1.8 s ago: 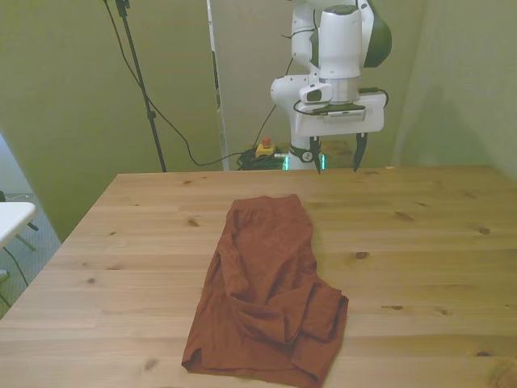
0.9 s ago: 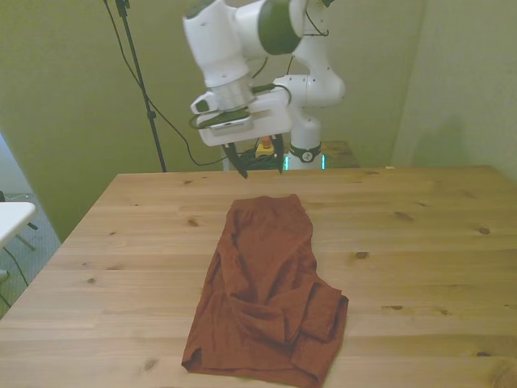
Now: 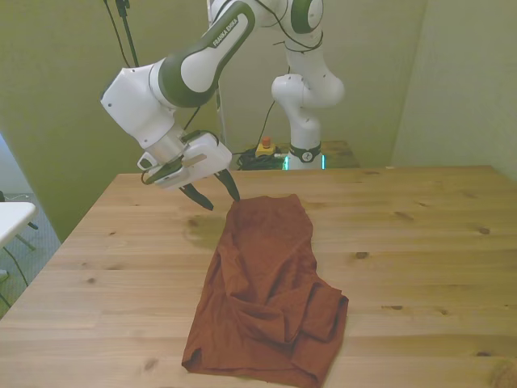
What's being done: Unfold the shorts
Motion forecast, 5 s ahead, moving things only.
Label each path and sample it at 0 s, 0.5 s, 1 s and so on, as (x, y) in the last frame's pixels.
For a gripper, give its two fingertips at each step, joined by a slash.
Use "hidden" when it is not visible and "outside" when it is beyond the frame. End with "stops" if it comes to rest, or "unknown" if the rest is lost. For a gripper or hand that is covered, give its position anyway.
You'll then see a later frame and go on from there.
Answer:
rust-brown shorts: (267, 293) (267, 293) (267, 293) (267, 293) (267, 293) (269, 290) (271, 288) (274, 287) (278, 287) (282, 287) (284, 287)
gripper: (212, 206)/(237, 198) (225, 213)/(250, 202) (233, 215)/(255, 203) (239, 212)/(251, 206) (245, 210)/(248, 208) (271, 191)/(271, 191) (309, 186)/(309, 186) (333, 174)/(333, 174) (354, 183)/(354, 183) (358, 190)/(358, 190) (376, 184)/(388, 181)

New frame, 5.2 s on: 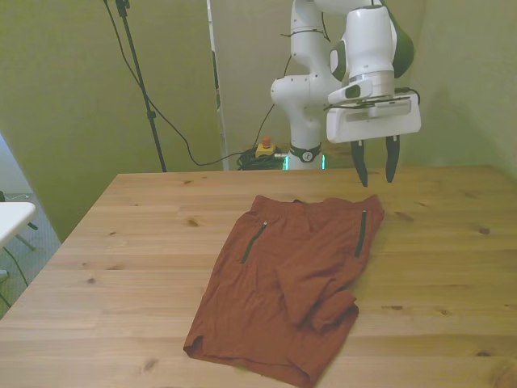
rust-brown shorts: (284, 287) (284, 287) (284, 287) (284, 287) (284, 287) (284, 287) (284, 287) (285, 286) (301, 285) (333, 292) (339, 295)
gripper: (367, 182)/(385, 179) (279, 219)/(322, 220) (277, 257)/(320, 264) (283, 275)/(325, 284) (277, 275)/(317, 285) (285, 279)/(307, 284) (294, 281)/(296, 281) (320, 270)/(320, 270) (387, 267)/(387, 267) (466, 279)/(466, 279) (457, 285)/(459, 285)

